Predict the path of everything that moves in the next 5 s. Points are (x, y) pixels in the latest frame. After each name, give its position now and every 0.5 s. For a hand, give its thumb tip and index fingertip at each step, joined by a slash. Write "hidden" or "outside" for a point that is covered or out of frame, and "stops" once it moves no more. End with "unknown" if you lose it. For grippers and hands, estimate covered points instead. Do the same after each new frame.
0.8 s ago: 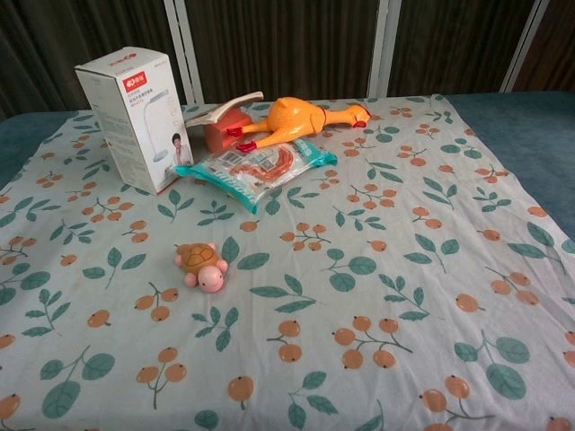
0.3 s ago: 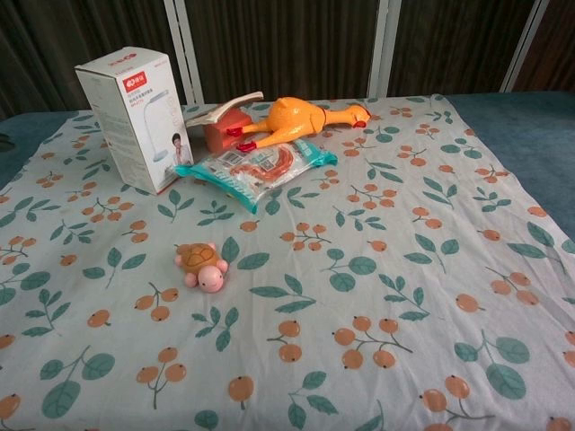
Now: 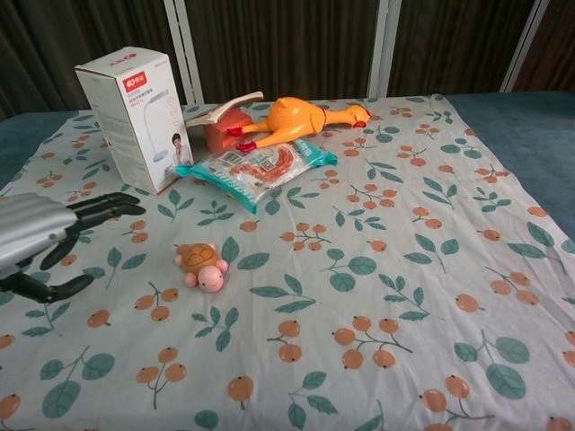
pink toy turtle with brown shell: (201, 265) (201, 265) (193, 258) (191, 254) (195, 257) (201, 261) (206, 267) (207, 268) (209, 271) (212, 277) (214, 277)
five-fingered robot hand: (91, 278)/(143, 211) (173, 295)/(226, 236) (185, 277)/(216, 244) (195, 267)/(213, 250) (195, 272)/(214, 255) (191, 276)/(226, 241) (192, 277)/(227, 238) (196, 271)/(213, 255) (198, 274)/(235, 231) (168, 258)/(221, 191) outside

